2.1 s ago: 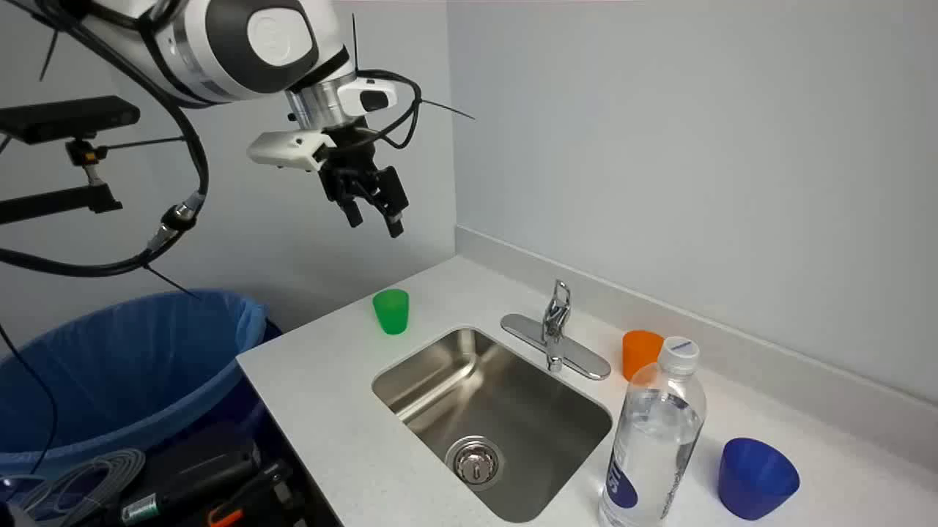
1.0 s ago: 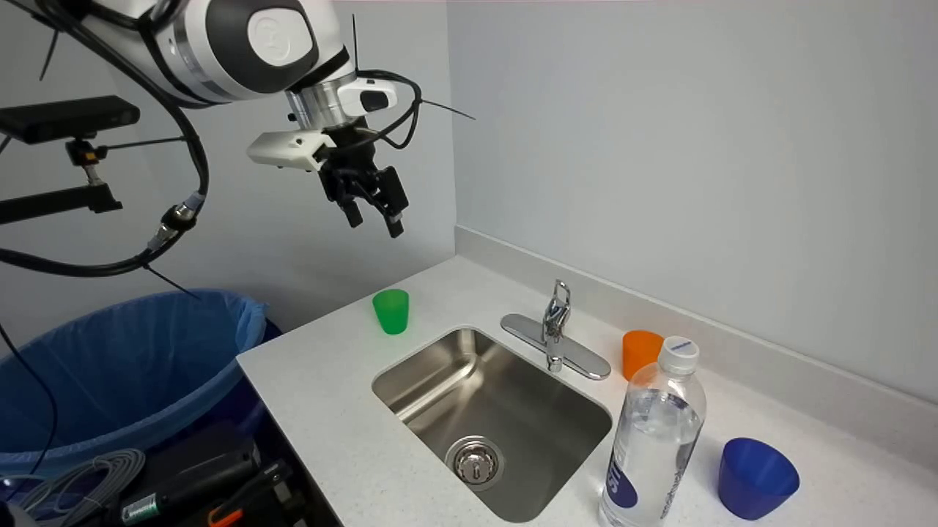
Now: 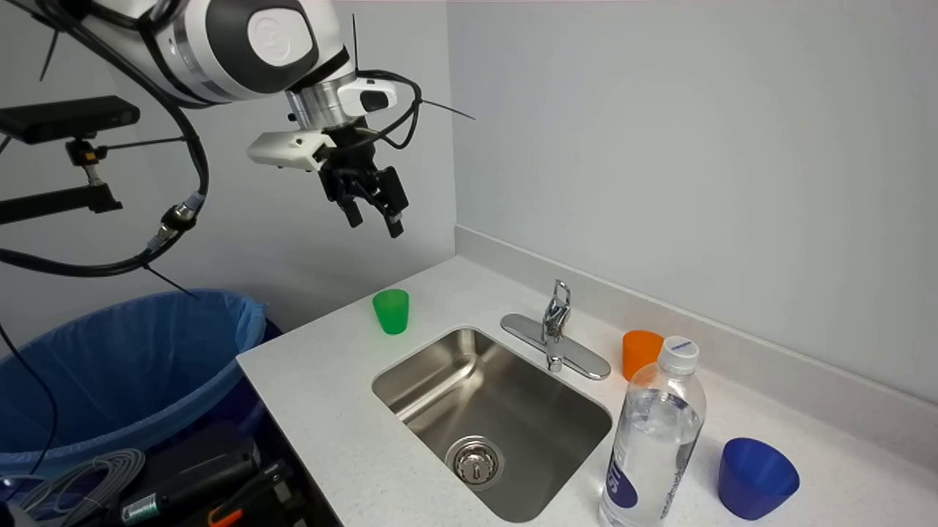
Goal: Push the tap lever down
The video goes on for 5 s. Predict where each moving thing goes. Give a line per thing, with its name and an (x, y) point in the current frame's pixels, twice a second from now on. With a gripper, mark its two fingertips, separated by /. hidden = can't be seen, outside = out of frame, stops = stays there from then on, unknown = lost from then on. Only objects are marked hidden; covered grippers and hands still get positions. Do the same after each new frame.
gripper: (397, 233)/(360, 225) (399, 235)/(362, 226) (411, 229)/(374, 220) (454, 217)/(417, 208) (480, 225)/(446, 217) (498, 232)/(465, 222) (500, 233)/(467, 223) (538, 245)/(506, 233) (576, 256)/(544, 243) (585, 264)/(554, 251) (583, 264)/(554, 250)

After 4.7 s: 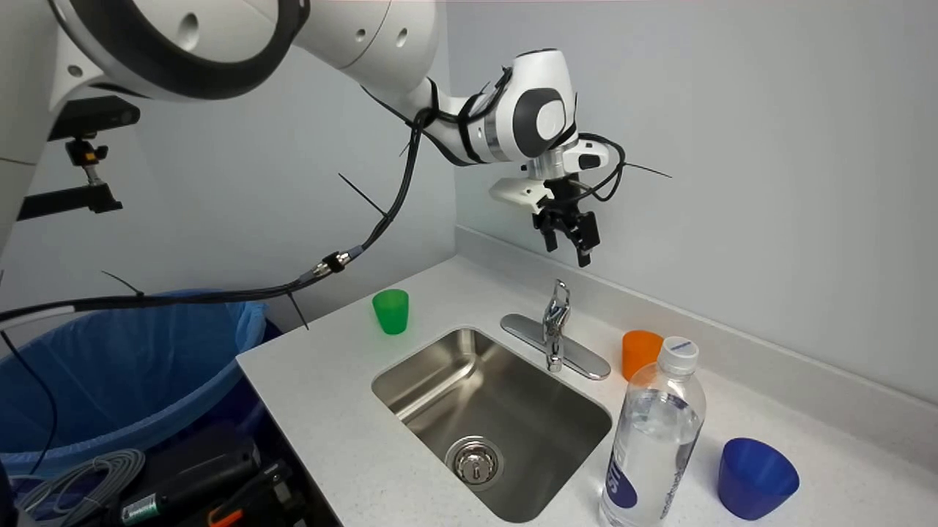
gripper: (584, 265)/(554, 251) (581, 265)/(554, 251) (581, 265)/(555, 251) (581, 268)/(554, 255) (605, 283)/(577, 268) (601, 291)/(577, 278) (594, 287)/(587, 283) (586, 285)/(586, 285) (571, 295)/(571, 295) (548, 297)/(547, 297) (532, 306)/(532, 306)

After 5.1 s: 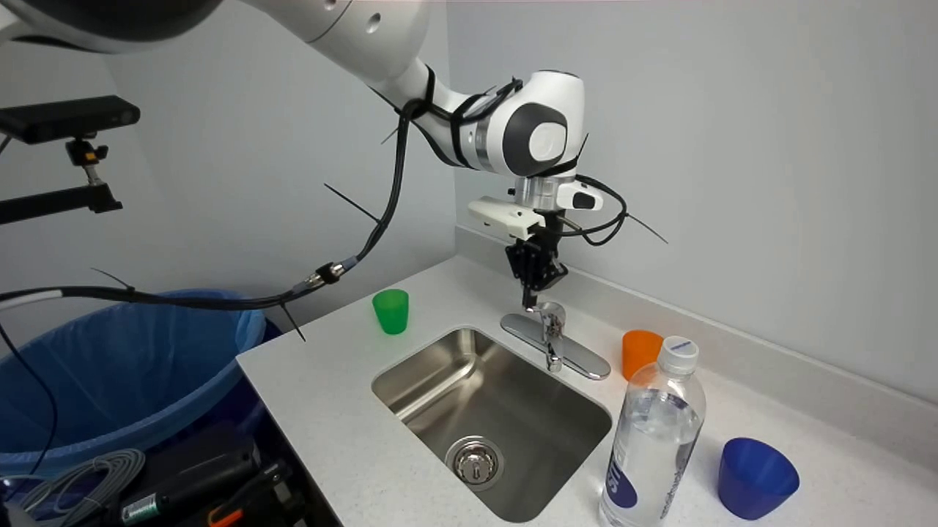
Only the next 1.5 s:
gripper: (531, 307)/(530, 306) (521, 310)/(520, 309) (526, 277)/(526, 277) unknown

